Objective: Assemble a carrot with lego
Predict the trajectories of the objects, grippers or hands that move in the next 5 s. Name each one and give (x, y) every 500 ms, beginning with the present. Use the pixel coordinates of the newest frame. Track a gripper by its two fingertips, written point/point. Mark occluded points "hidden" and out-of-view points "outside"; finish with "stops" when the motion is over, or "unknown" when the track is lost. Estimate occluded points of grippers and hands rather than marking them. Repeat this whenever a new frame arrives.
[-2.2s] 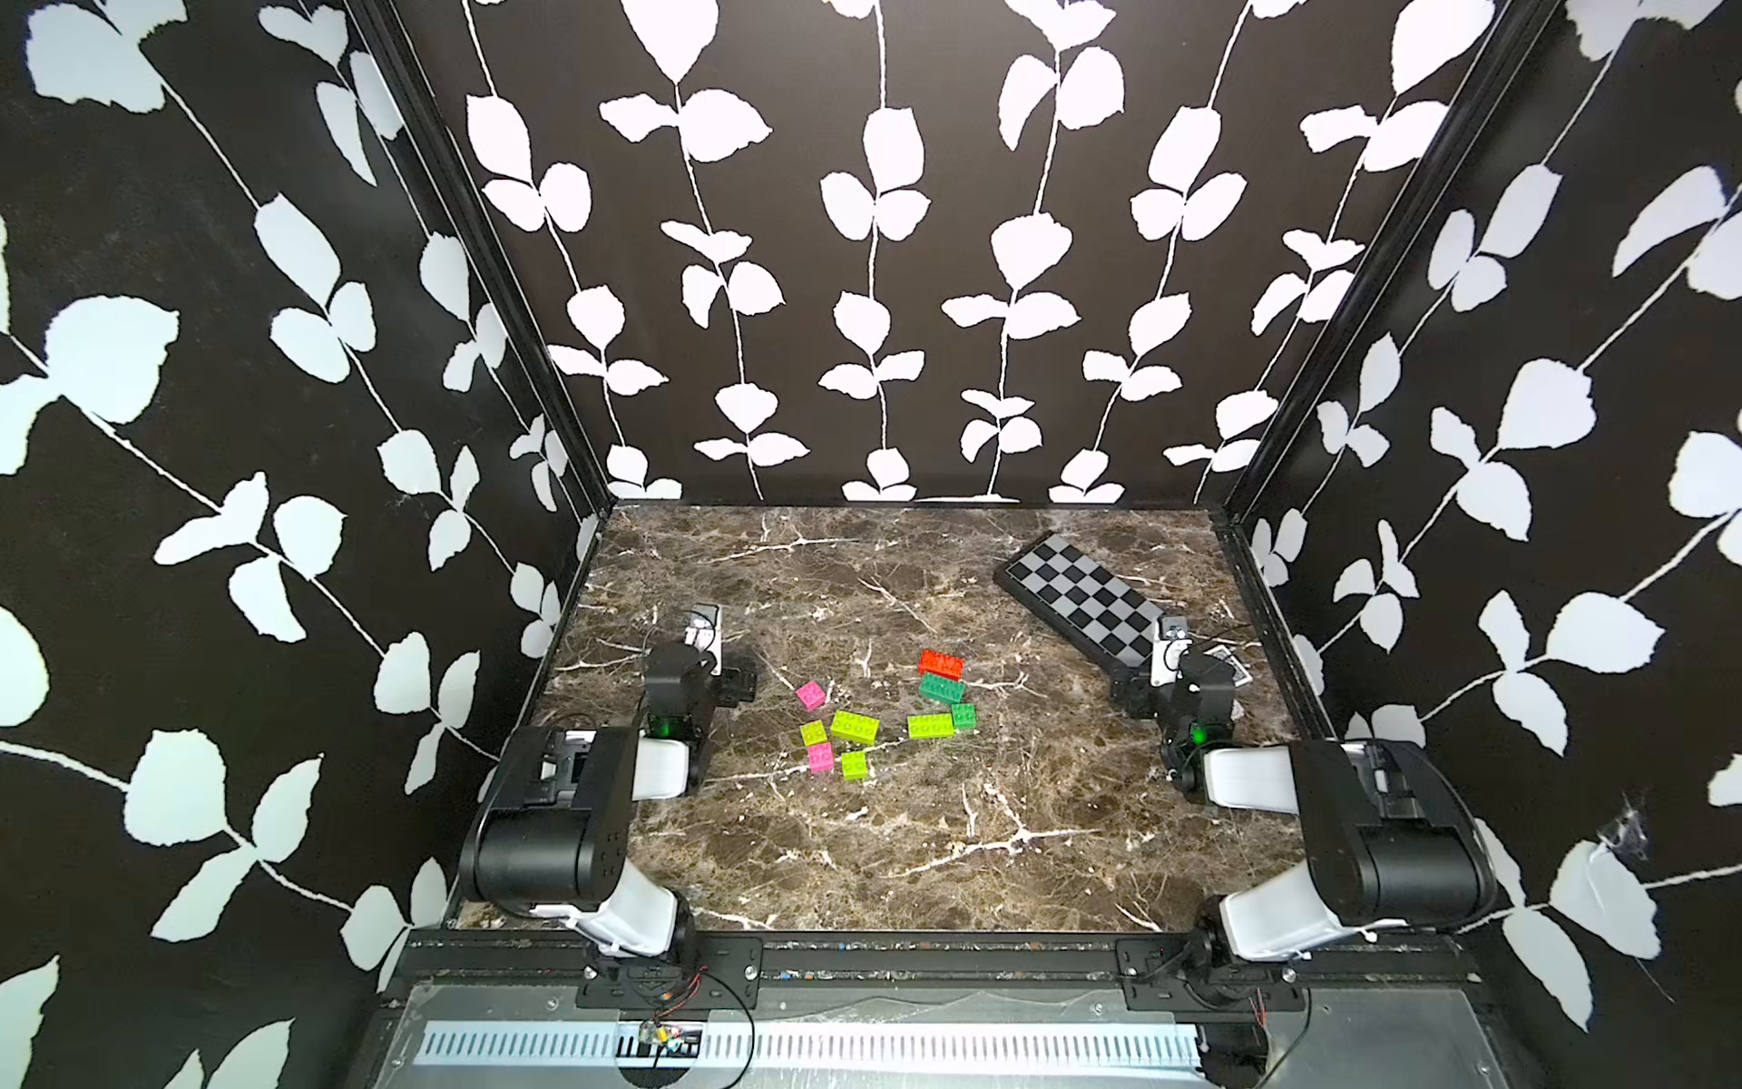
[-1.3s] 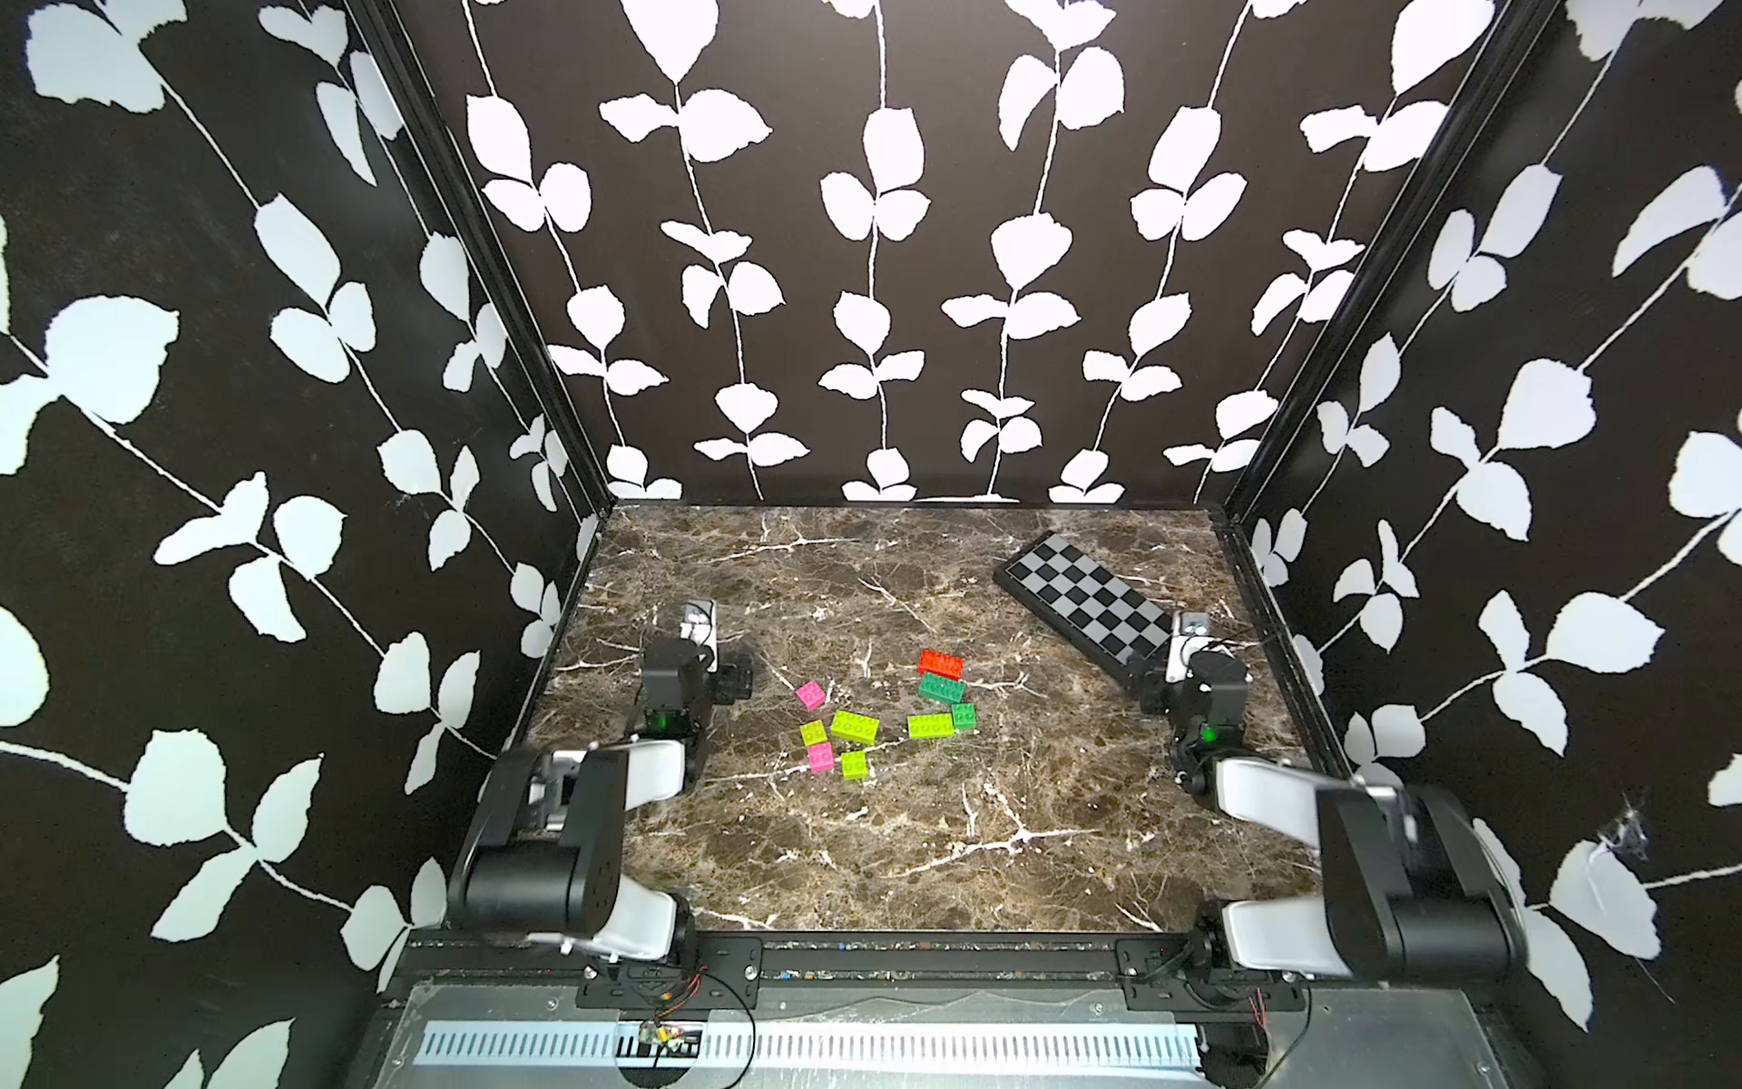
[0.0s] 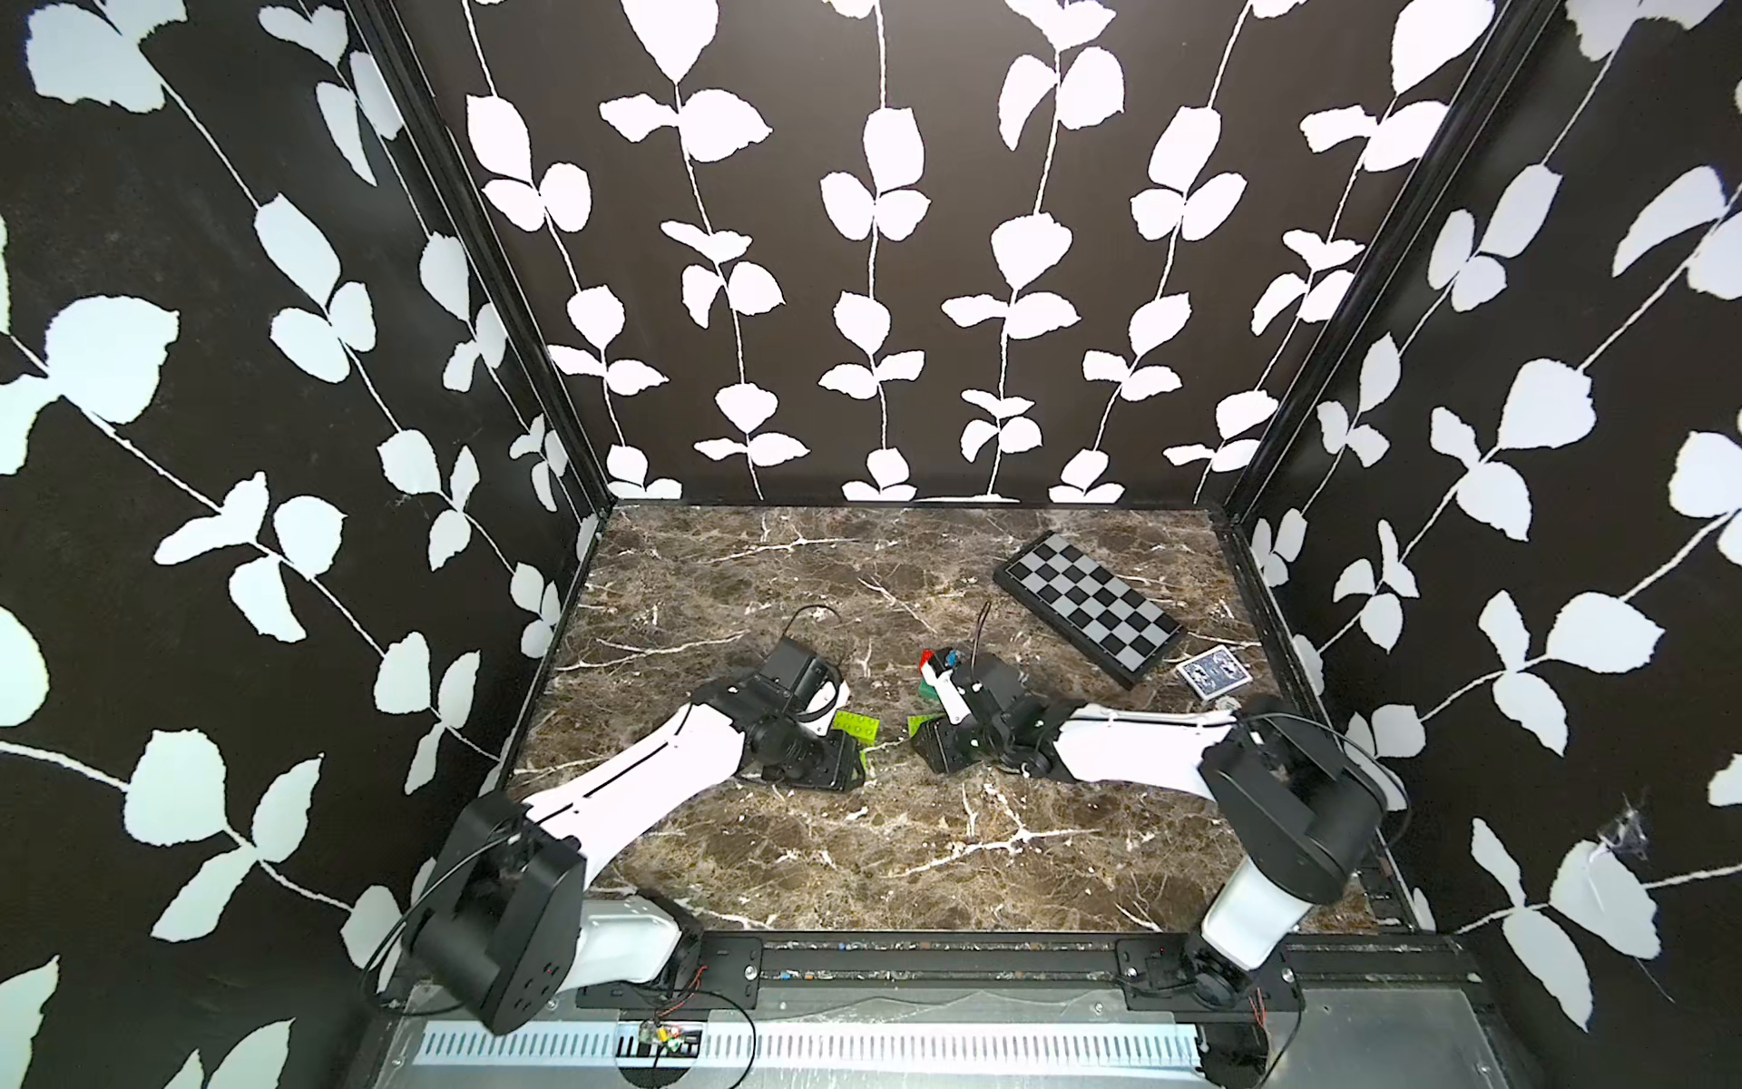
small lime brick: (855, 765) hidden hidden hidden (923, 795) (923, 795) (923, 795) (923, 795) hidden hidden hidden
robot's left gripper: (827, 778)/(862, 781) (833, 775)/(872, 779) (865, 764)/(886, 769) (890, 774)/(928, 781) (905, 782)/(944, 785) (907, 793)/(946, 796) (832, 707)/(872, 706) (812, 684)/(854, 684) (809, 706)/(851, 707) stops
robot's right gripper: (913, 742)/(943, 730) (929, 702)/(955, 696) (958, 660)/(992, 655) (992, 673)/(1031, 671) (978, 701)/(1016, 700) (979, 688)/(1000, 688) (960, 712)/(980, 713) (931, 753)/(951, 755) (922, 765)/(943, 766) (924, 782)/(945, 783) (917, 780)/(939, 781)

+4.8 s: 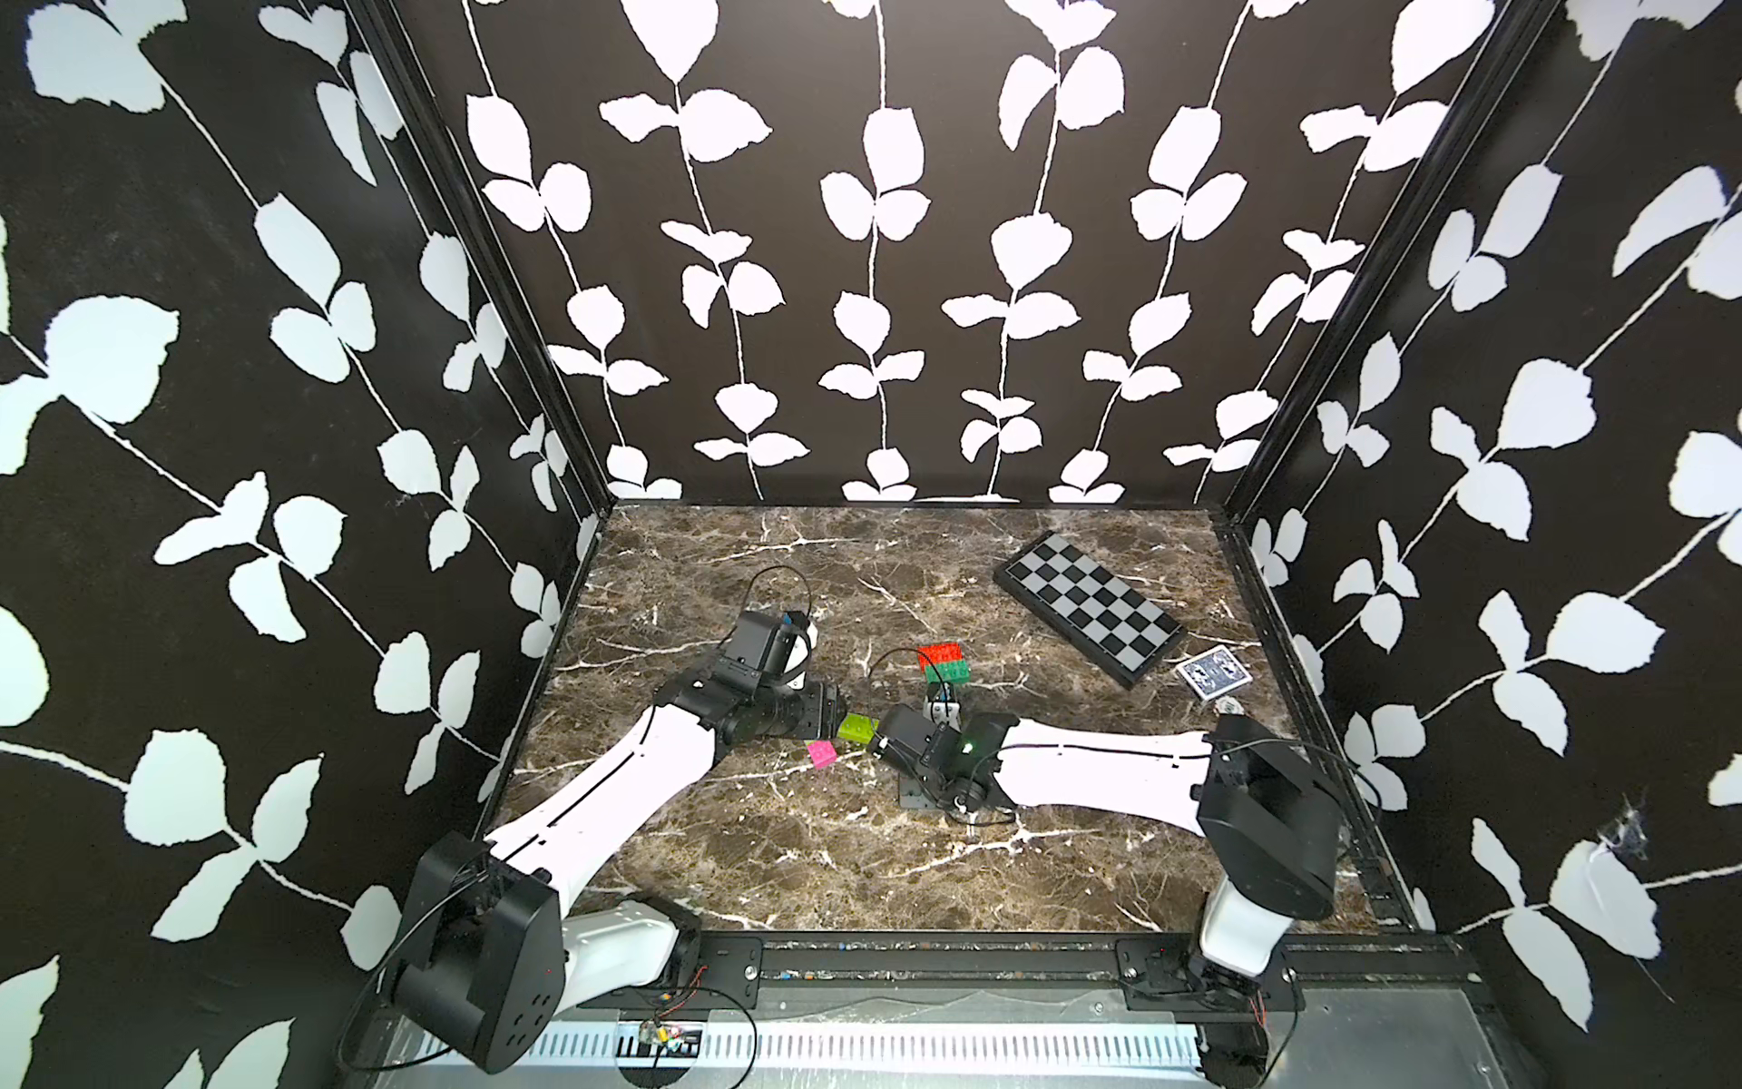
robot's left gripper: (801, 709)/(843, 711) (800, 712)/(842, 714) (799, 714)/(841, 716) (798, 715)/(841, 717) (798, 715)/(840, 717) (797, 715)/(840, 717) (797, 714)/(840, 716) (783, 741)/(826, 740) (814, 727)/(856, 732) (828, 706)/(855, 740) (852, 713)/(853, 754)
robot's right gripper: (918, 780)/(939, 780) (914, 780)/(935, 782) (914, 782)/(935, 784) (917, 781)/(938, 781) (926, 761)/(946, 759) (923, 758)/(943, 758) (919, 743)/(969, 741) (964, 707)/(1005, 709) (938, 741)/(958, 744) (977, 697)/(1004, 702) (986, 724)/(1015, 726)

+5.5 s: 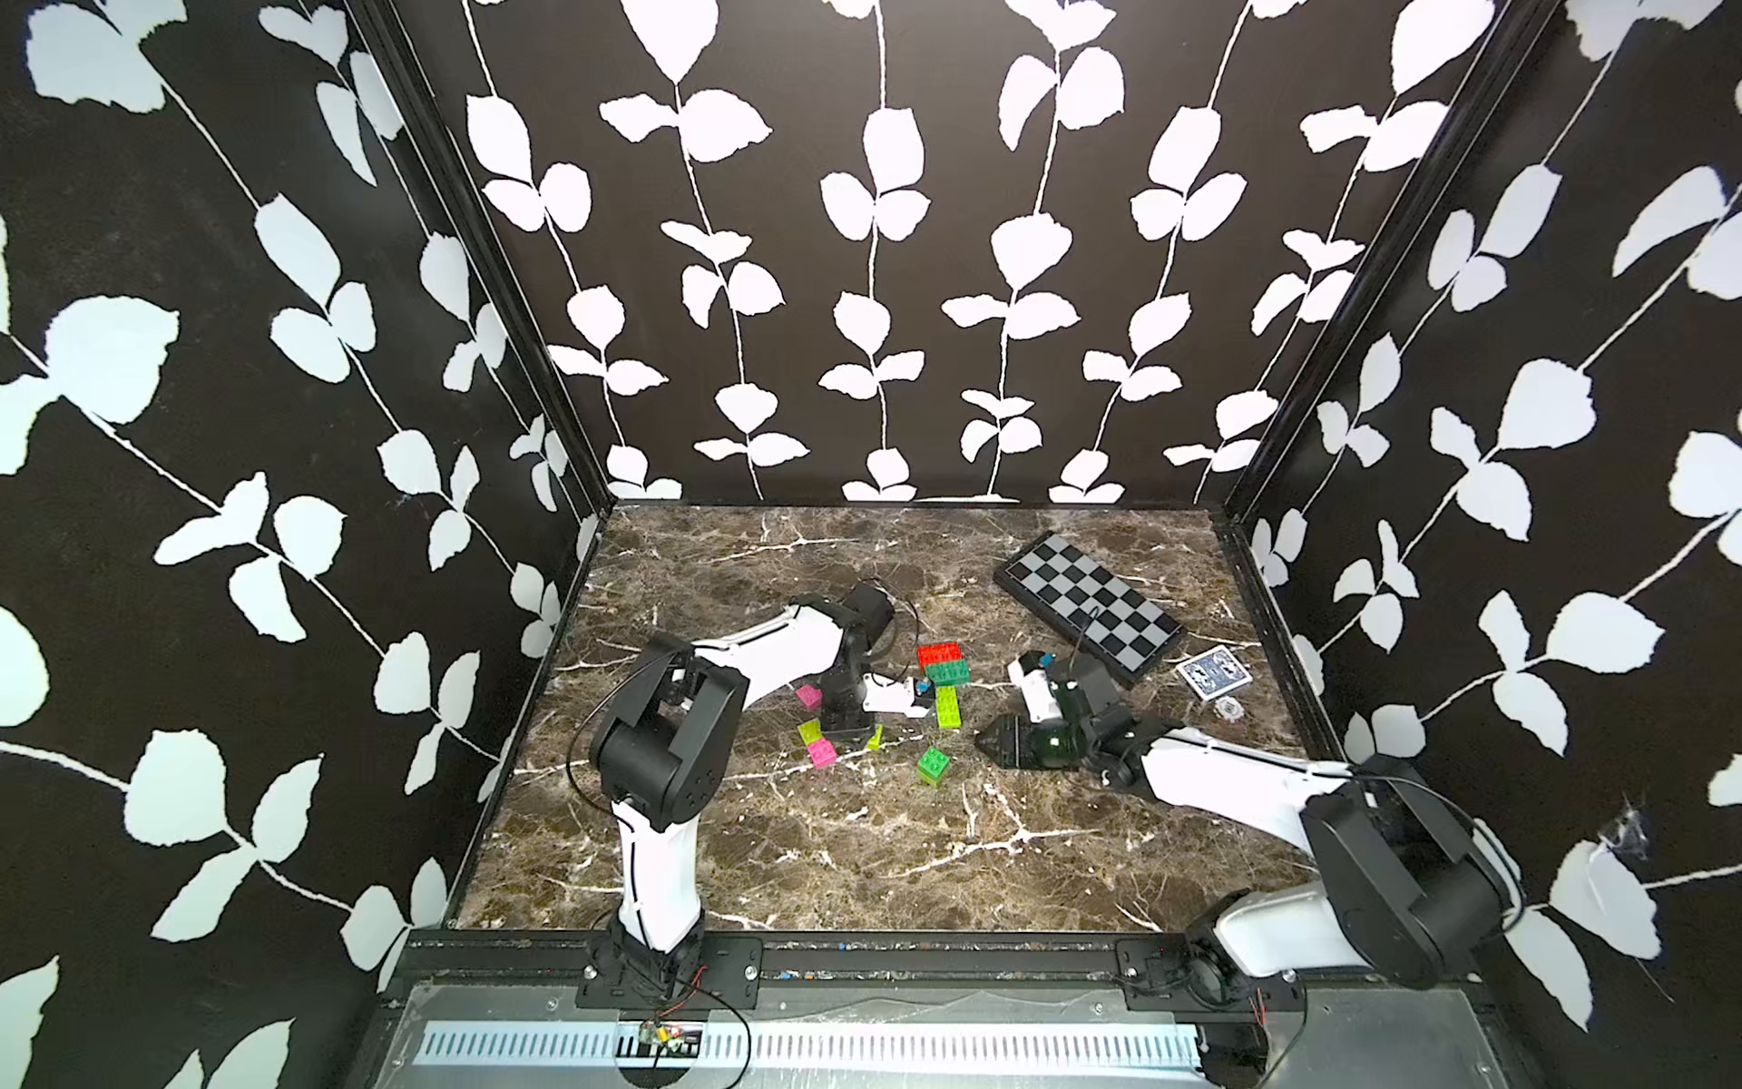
long lime brick: (860, 732) (870, 723) (890, 729) (911, 763) stops
robot's left gripper: (860, 721)/(860, 746) (862, 720)/(865, 738) (891, 728)/(901, 746) (905, 749)/(915, 767) (915, 758)/(926, 775) stops
robot's right gripper: (975, 742)/(1000, 744) (942, 755)/(958, 756) (958, 740)/(978, 743) (1027, 709)/(1051, 714) (1030, 717)/(1053, 722) (1030, 723)/(1054, 729) stops

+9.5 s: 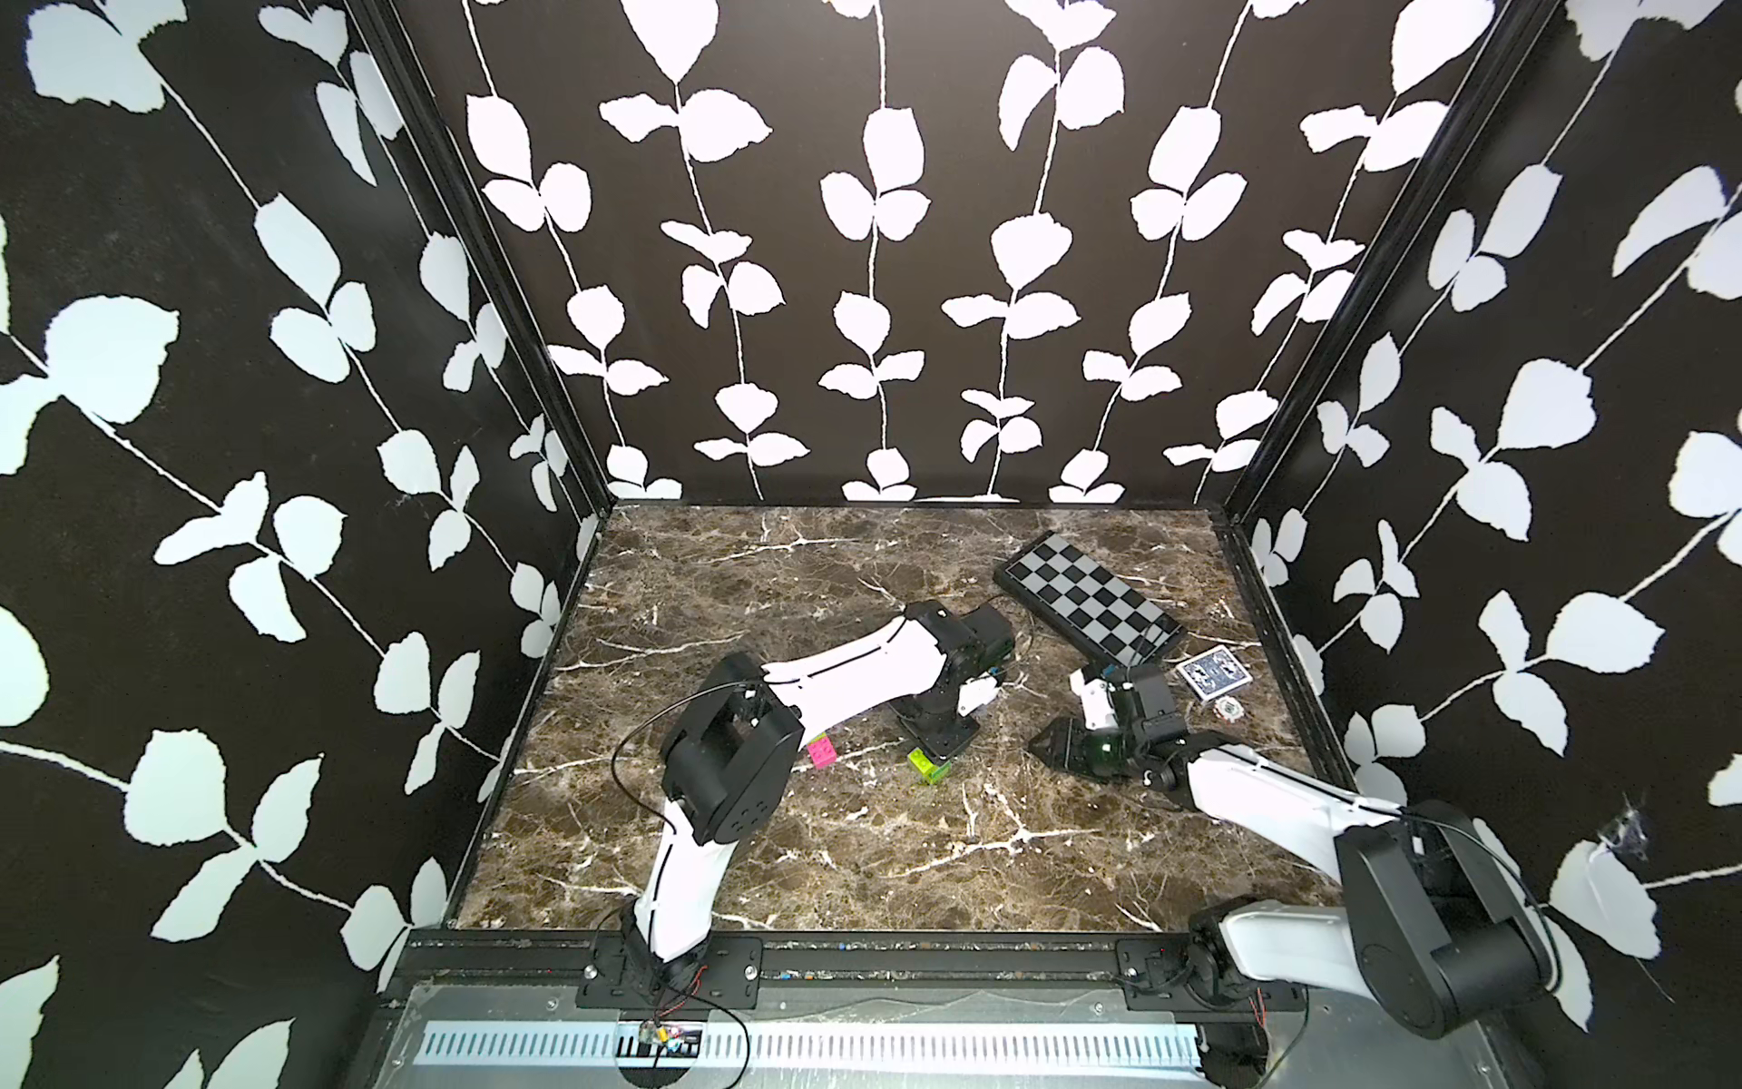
robot's right gripper: (1031, 745)/(1055, 753) (1030, 745)/(1057, 753) (1030, 742)/(1060, 751) (1030, 742)/(1060, 752) (1030, 742)/(1060, 752) (1030, 743)/(1062, 753) (1030, 748)/(1063, 758) (1030, 748)/(1063, 758) (1025, 747)/(1057, 757) (960, 755)/(976, 760) (951, 755)/(963, 759)

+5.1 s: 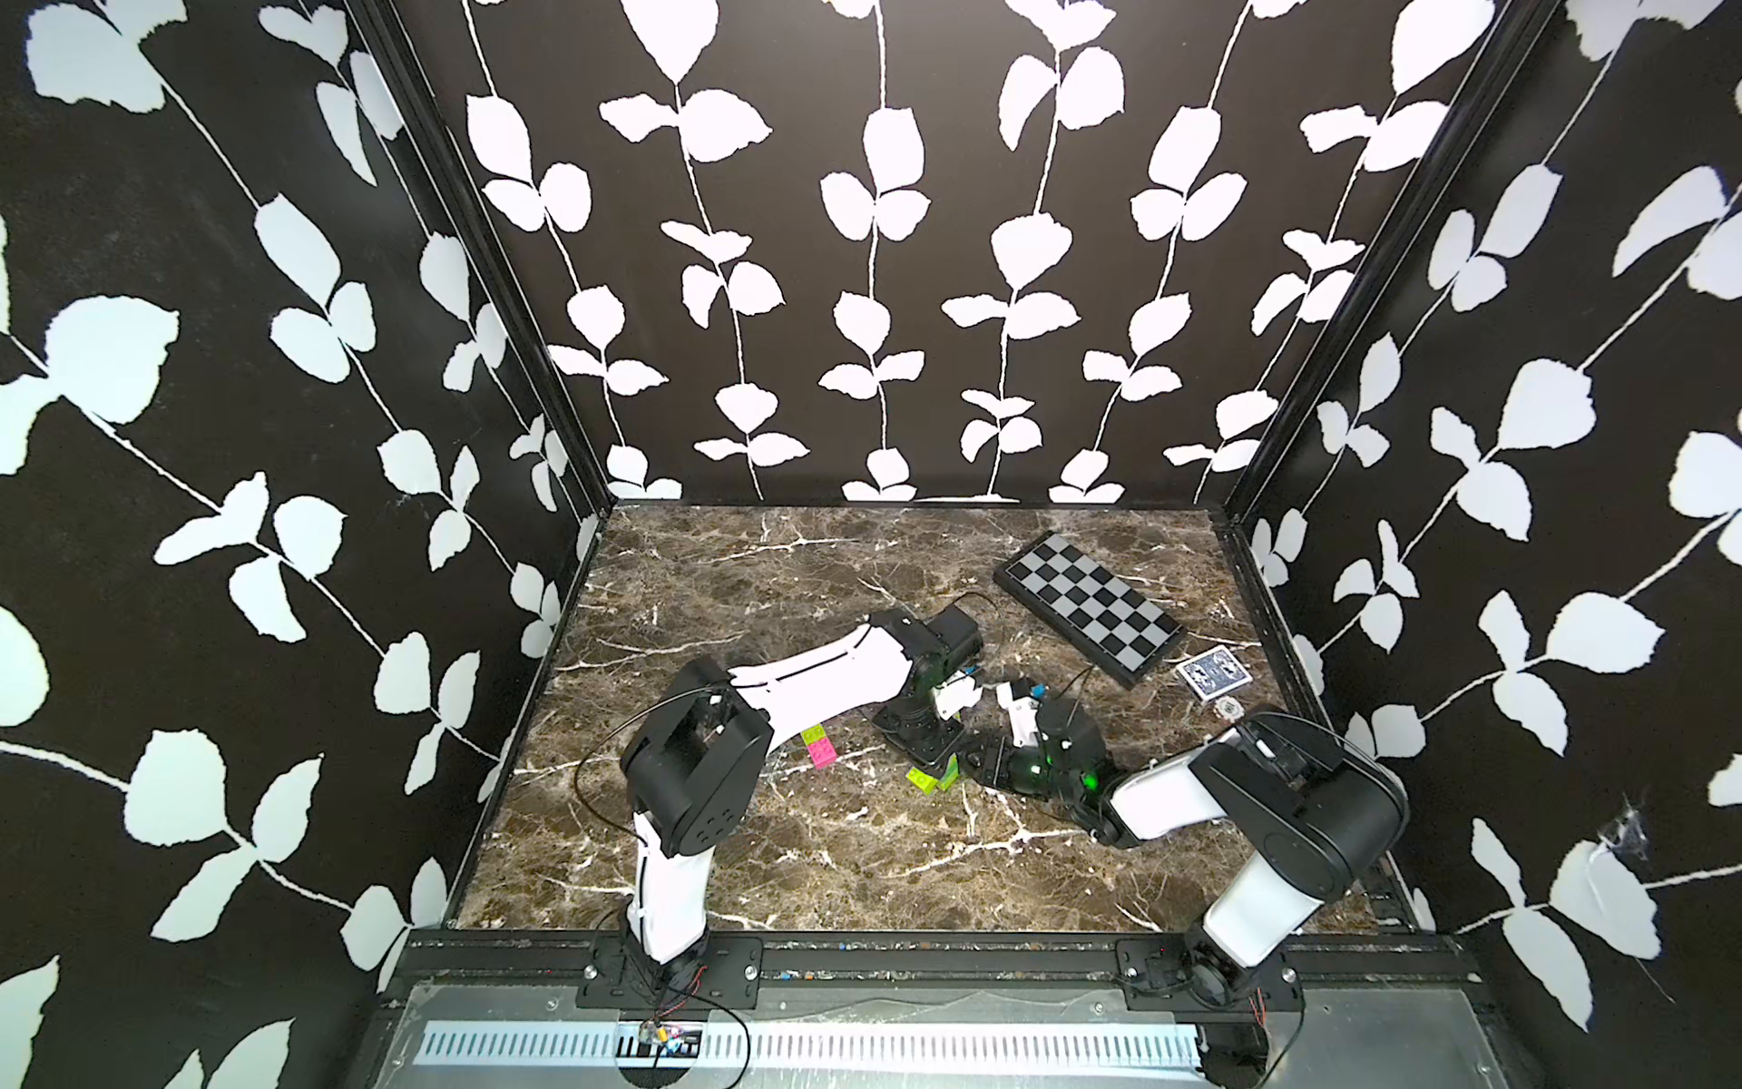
robot's right gripper: (950, 755)/(961, 758) (964, 756)/(978, 759) (1024, 734)/(1053, 742) (1042, 738)/(1072, 748) stops

